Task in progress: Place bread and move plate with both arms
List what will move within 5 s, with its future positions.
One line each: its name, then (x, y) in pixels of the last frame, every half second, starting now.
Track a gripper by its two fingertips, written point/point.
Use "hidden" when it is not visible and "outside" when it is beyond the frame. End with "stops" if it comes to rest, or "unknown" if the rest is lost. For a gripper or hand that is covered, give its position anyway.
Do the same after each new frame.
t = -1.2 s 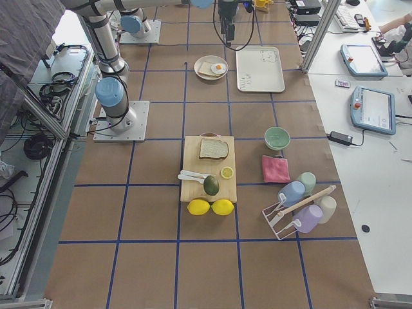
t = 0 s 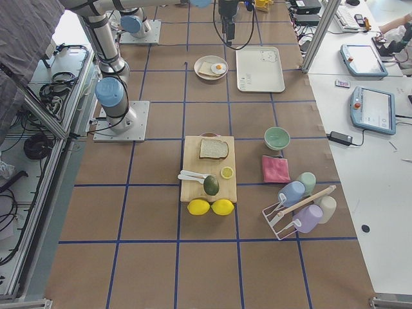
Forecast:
left gripper (nearer arm): (229, 46)/(229, 43) (229, 48)/(229, 45) (229, 50)/(229, 47) (229, 51)/(229, 48) (223, 104)/(223, 100) (220, 132)/(220, 128) (218, 139)/(218, 135) (216, 146)/(216, 142) stops

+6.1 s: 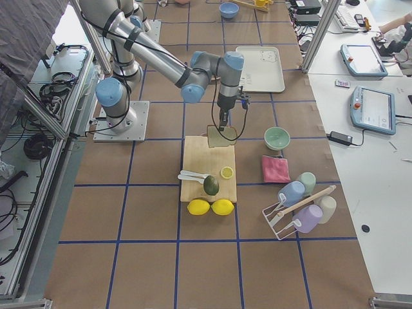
slice of bread: (221, 136) (230, 97) (226, 76) (212, 67) stops
left gripper (nearer arm): (221, 131)/(221, 129) (230, 92)/(230, 90) (226, 71)/(226, 69) (213, 62)/(213, 60) (211, 60)/(211, 58) (210, 59)/(210, 57) (212, 58)/(212, 55) (214, 56)/(213, 53) (228, 53)/(228, 50) (235, 49)/(235, 45) (232, 47)/(232, 44)

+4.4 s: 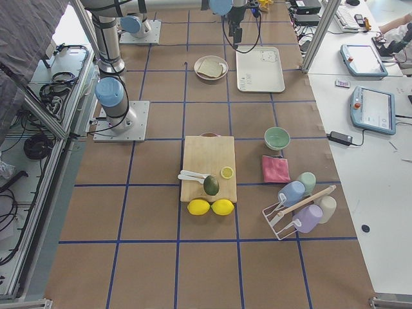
slice of bread: (210, 68) (210, 68) (210, 68) (210, 68) (210, 67) (219, 62) (231, 57) (240, 57) (248, 61) (256, 65) (256, 65)
round cream plate with toast and fried egg: (211, 68) (211, 68) (211, 68) (211, 67) (211, 66) (220, 61) (231, 56) (240, 56) (248, 61) (255, 65) (256, 65)
right gripper (farther arm): outside outside (207, 58)/(204, 55) (207, 58)/(204, 55) (206, 57)/(205, 55) (215, 52)/(214, 50) (225, 46)/(225, 44) (234, 47)/(233, 45) (241, 51)/(240, 49) (248, 55)/(247, 53) outside

